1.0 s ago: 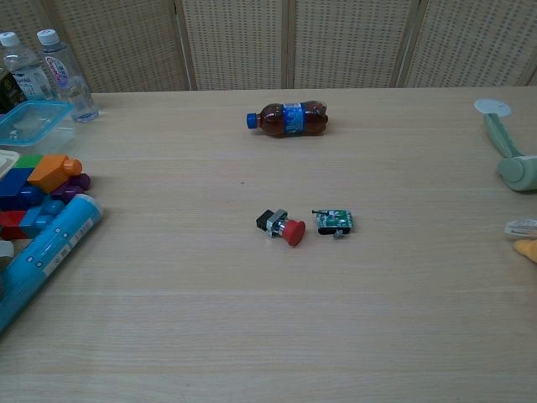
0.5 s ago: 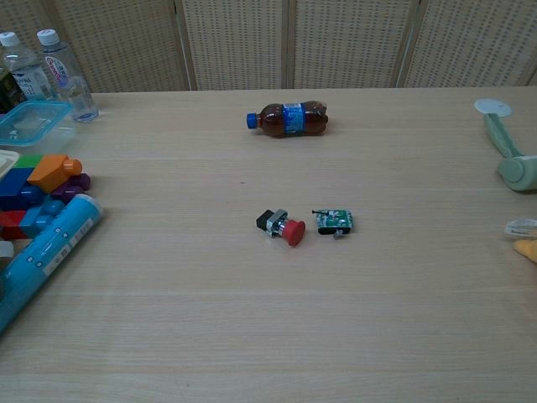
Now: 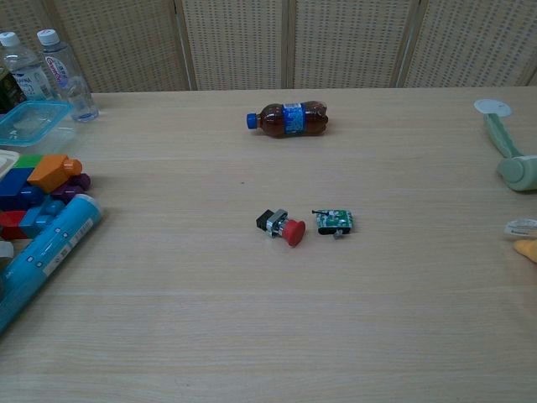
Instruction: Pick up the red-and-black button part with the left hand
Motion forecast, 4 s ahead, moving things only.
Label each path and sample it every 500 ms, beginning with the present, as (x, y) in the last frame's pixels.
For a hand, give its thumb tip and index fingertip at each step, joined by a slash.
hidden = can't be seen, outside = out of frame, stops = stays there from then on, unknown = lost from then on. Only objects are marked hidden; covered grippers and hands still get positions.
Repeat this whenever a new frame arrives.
red-and-black push button: (281, 227) (281, 227) (281, 227) (281, 227) (281, 227) (280, 229) (272, 236) (273, 231) (246, 144)
left robot hand: outside (86, 155)/(119, 104) (142, 170)/(177, 123) (212, 205)/(247, 160) (251, 237)/(285, 196) (264, 255)/(289, 217) (258, 254)/(278, 225) (261, 250)/(278, 221) (237, 166)/(251, 133)

